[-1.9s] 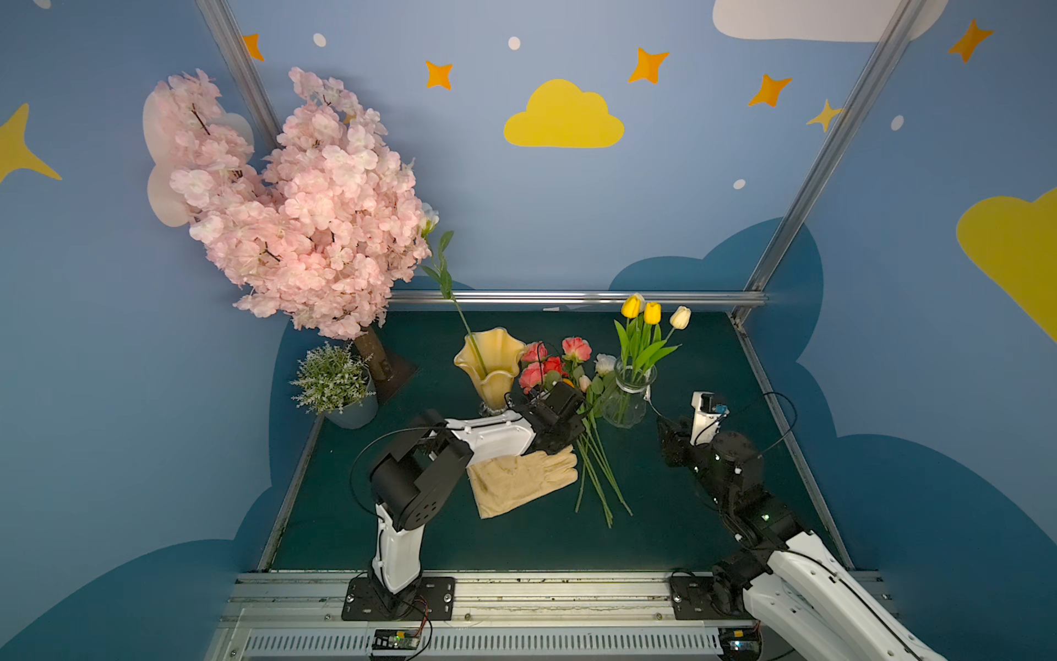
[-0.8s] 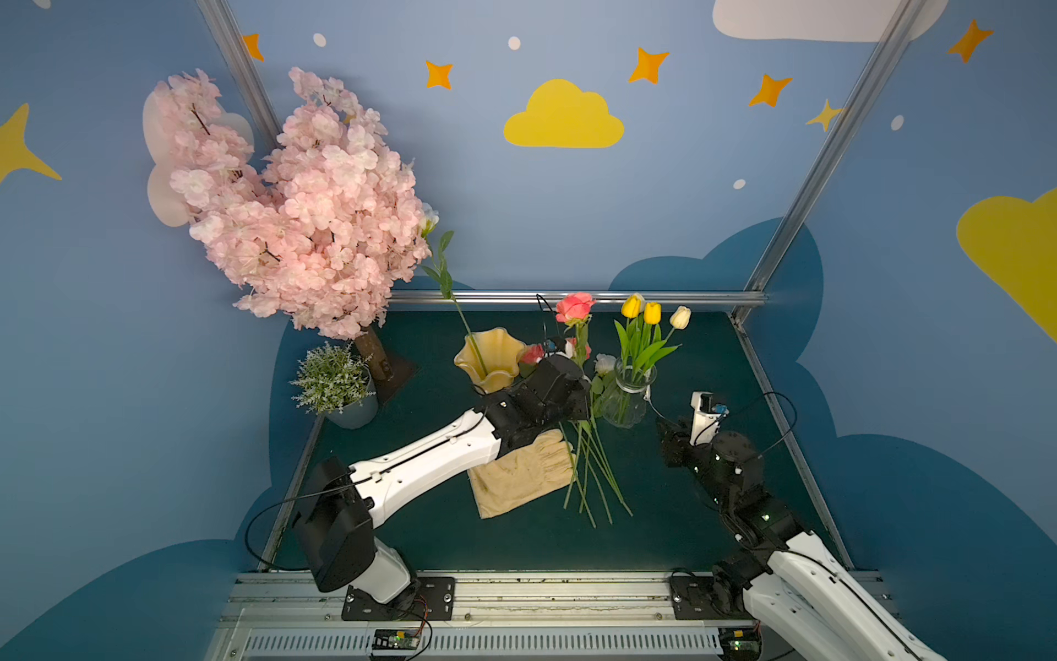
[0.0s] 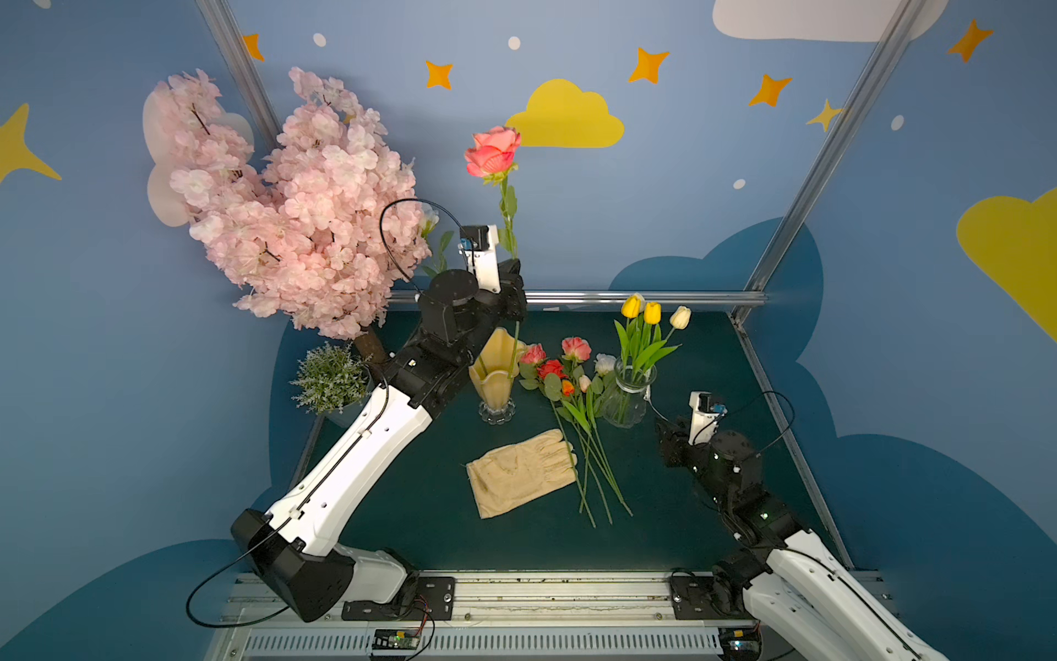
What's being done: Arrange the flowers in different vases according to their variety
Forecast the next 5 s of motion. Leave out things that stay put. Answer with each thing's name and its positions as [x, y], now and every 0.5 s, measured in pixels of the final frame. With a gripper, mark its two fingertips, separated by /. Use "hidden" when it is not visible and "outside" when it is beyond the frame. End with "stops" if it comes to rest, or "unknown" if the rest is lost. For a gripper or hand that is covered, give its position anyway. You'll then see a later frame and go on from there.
peach-pink rose: [505, 218] [509, 258] [487, 311] [469, 325] [429, 337] stops
pale pink tulip: [598, 435] [598, 435] [598, 435] [598, 435] [598, 435] [598, 435] [598, 435] [597, 434] [596, 428] [596, 407] [626, 360]
left gripper: [515, 291]/[522, 292] [510, 317]/[517, 319] [496, 339]/[502, 340] [481, 370]/[502, 365] [491, 440]/[510, 435] [503, 449]/[523, 445] stops
right gripper: [657, 426]/[674, 420] [654, 426]/[671, 420] [649, 426]/[666, 420] [633, 432]/[650, 425] [611, 436]/[628, 428] [602, 442]/[618, 434] [589, 438]/[605, 432] [588, 433]/[601, 430] [592, 429]/[599, 427] [598, 422]/[604, 419] [623, 392]/[630, 389]

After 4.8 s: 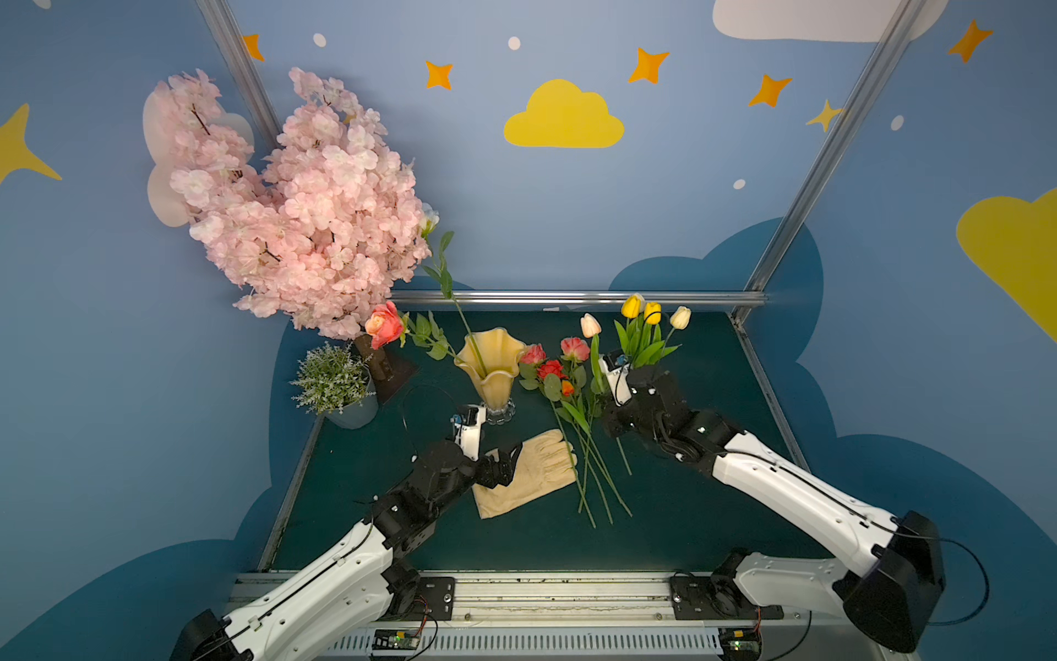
pale pink tulip: [604, 387] [650, 330] [655, 304] [635, 309] [623, 354] stops
left gripper: [502, 446]/[522, 443] [503, 445]/[523, 442] [504, 445]/[524, 441] [504, 445]/[524, 441] [506, 446]/[526, 443] [513, 441]/[532, 442] [546, 435]/[565, 440] [560, 429]/[580, 430] [552, 425]/[569, 421] [553, 424]/[563, 421] [556, 416]/[563, 415]
right gripper: [608, 415]/[614, 411] [641, 365]/[647, 363] [642, 339]/[649, 337] [628, 334]/[636, 331] [632, 341]/[650, 333] [653, 410]/[671, 403] [663, 430]/[681, 425] stops

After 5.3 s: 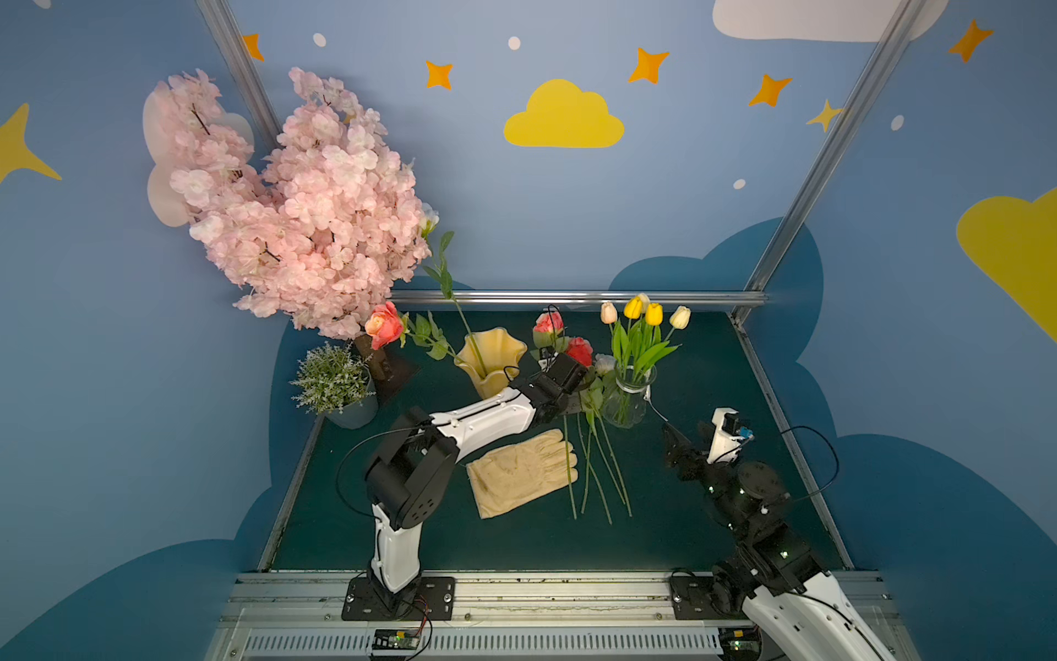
leafy coral-pink rose: [558, 387] [564, 326] [555, 247] [532, 197] [515, 210] [503, 200] [496, 227] [503, 280] stops
left gripper: [560, 407]/[566, 405] [561, 370]/[568, 371] [547, 326]/[555, 327] [527, 291]/[535, 292] [511, 295]/[519, 297] [500, 291]/[508, 293] [495, 305]/[503, 307] [480, 327]/[494, 322] [477, 365]/[504, 357] [492, 412]/[520, 407] [505, 446]/[527, 443]
right gripper: [664, 431]/[682, 426] [663, 431]/[681, 426] [661, 431]/[680, 426] [658, 431]/[678, 426] [656, 430]/[676, 426] [656, 430]/[676, 426] [653, 430]/[673, 426] [647, 433]/[667, 427] [636, 435]/[656, 428] [620, 436]/[640, 429] [601, 438]/[621, 430]

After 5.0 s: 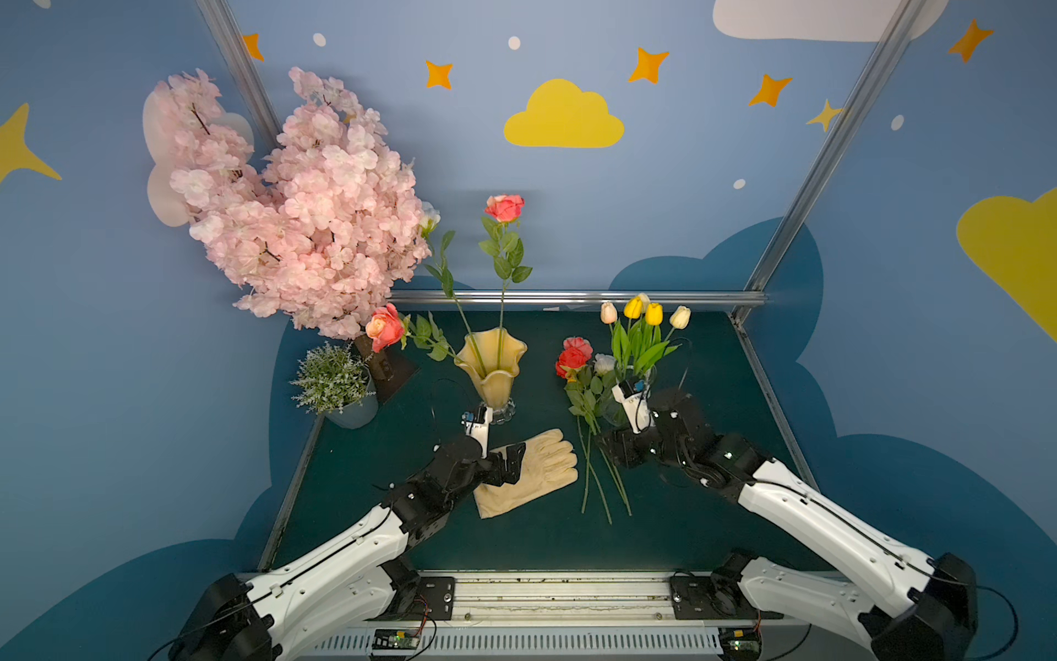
red rose: [590, 411] [590, 411] [590, 411] [589, 410] [589, 402] [588, 392] [580, 327] [555, 248] [509, 226] [485, 267] [478, 301]
right gripper: [601, 438]/[621, 430] [591, 438]/[608, 432] [592, 434]/[606, 430] [594, 429]/[605, 426] [598, 425]/[606, 422] [601, 420]/[608, 417] [591, 378]/[597, 375] [553, 313]/[558, 308] [507, 283]/[512, 277] [499, 317]/[508, 308] [533, 375]/[551, 364]

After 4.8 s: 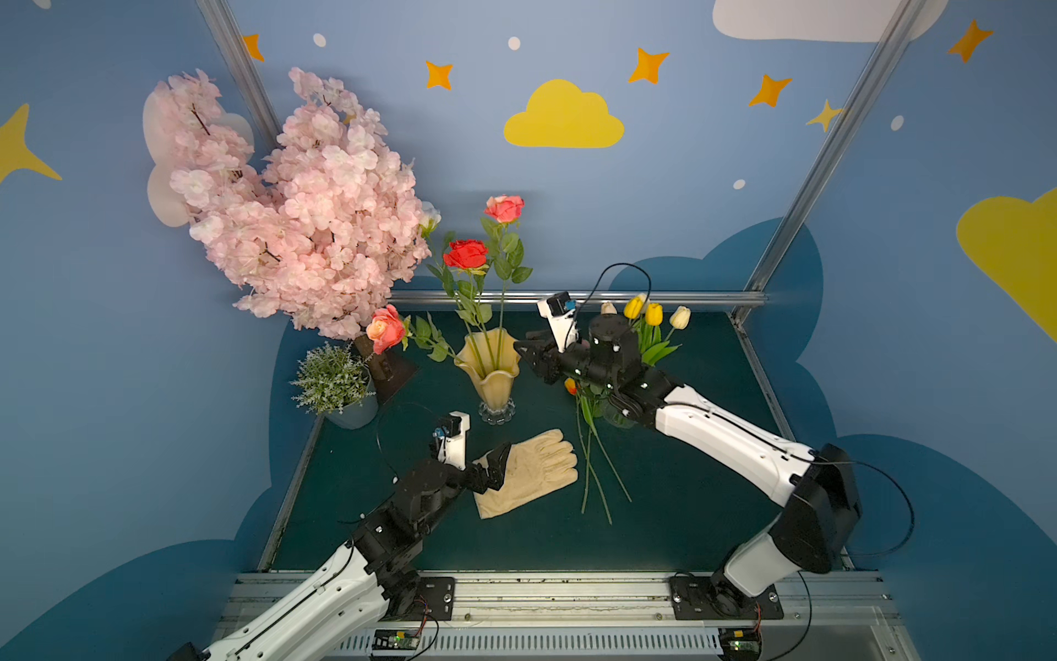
orange tulip: [593, 431] [593, 431] [593, 431] [593, 431] [593, 428] [594, 420] [602, 382] [643, 324] [652, 299] [644, 302] [634, 342]
right gripper: [514, 347]/[530, 334] [563, 416]/[583, 410] [580, 436]/[598, 428] [592, 449]/[607, 443] [597, 445]/[605, 440] [600, 438]/[607, 434] [611, 415]/[618, 412] [639, 367]/[645, 365] [643, 342]/[649, 341] [636, 333]/[642, 332] [646, 336]/[662, 329]

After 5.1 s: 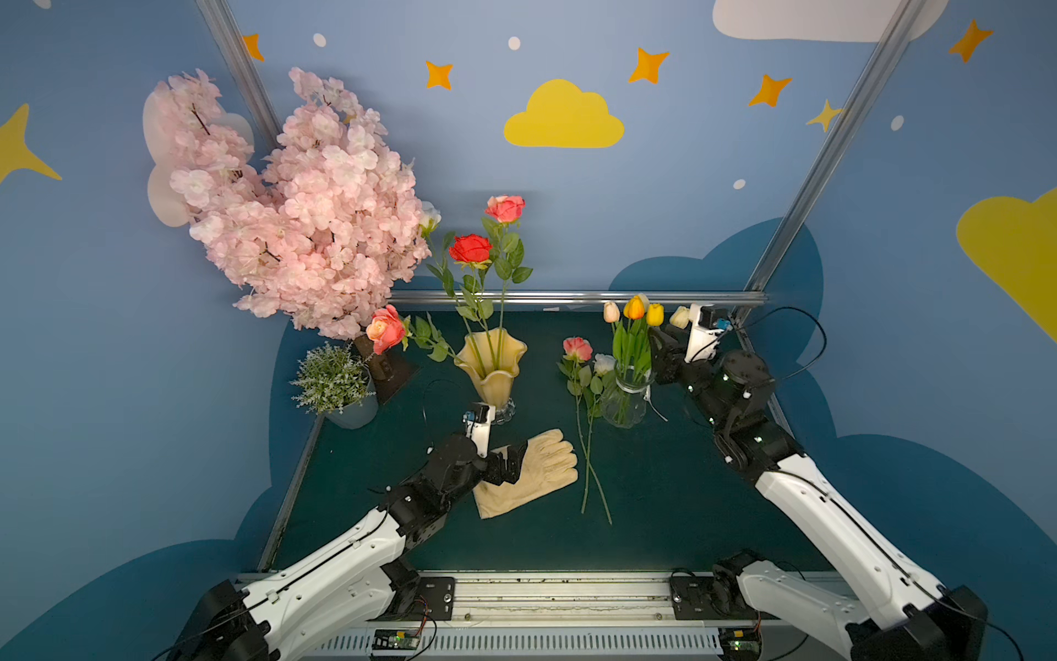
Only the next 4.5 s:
pale blue rose: [595, 415] [595, 415] [595, 415] [595, 415] [595, 415] [595, 415] [593, 414] [589, 413] [584, 405] [576, 367]
left gripper: [509, 445]/[528, 440] [525, 442]/[544, 440] [541, 439]/[559, 441] [561, 433]/[578, 440] [580, 430]/[598, 431] [581, 430]/[599, 431] [583, 430]/[595, 431] [583, 429]/[589, 431] [576, 425]/[582, 427] [565, 408]/[571, 410]
right gripper: [649, 337]/[667, 329] [651, 385]/[670, 378] [652, 430]/[672, 425] stops

